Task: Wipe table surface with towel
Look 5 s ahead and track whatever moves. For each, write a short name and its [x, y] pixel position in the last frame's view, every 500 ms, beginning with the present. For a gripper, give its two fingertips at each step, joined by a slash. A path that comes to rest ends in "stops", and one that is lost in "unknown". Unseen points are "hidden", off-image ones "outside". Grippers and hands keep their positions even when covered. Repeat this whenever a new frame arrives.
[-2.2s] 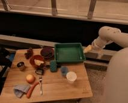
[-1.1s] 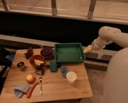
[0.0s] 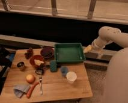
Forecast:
robot's right gripper: [86, 52]/[98, 52] [81, 52]/[94, 50] [66, 54]/[78, 49] [52, 62]/[62, 53] [52, 62]/[62, 53] [44, 63]/[53, 53] [29, 67]/[37, 56] [25, 71]/[32, 59] [26, 73]/[32, 61] [21, 78]/[27, 65] [18, 81]/[24, 68]

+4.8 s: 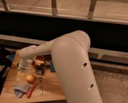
blue-gray towel: [21, 91] [21, 91] [21, 91] [21, 91] [21, 91] [21, 90] [20, 88] [21, 86] [32, 84] [43, 82] [50, 82]
robot's right gripper: [19, 80]/[24, 67] [18, 81]/[23, 68] [15, 86]/[21, 72] [12, 91]/[17, 77] [14, 95]/[18, 81] [19, 92]/[24, 79] [19, 88]/[20, 84] [18, 83]/[19, 82] [25, 78]/[25, 77] [41, 78]/[41, 78] [51, 80]/[51, 79]

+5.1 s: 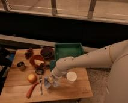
blue-gray towel: [51, 83] [51, 84] [50, 83] [49, 81] [54, 83] [51, 79] [46, 78] [50, 81] [53, 82] [48, 79] [46, 79]
robot's right gripper: [51, 80]/[51, 79] [51, 80]/[52, 80] [51, 79]/[52, 79] [48, 78]/[49, 77] [53, 80]/[53, 79] [52, 76]/[53, 76] [45, 74]/[46, 73] [50, 78]/[50, 78] [56, 79]/[56, 78] [48, 76]/[49, 75] [43, 75]/[44, 75]

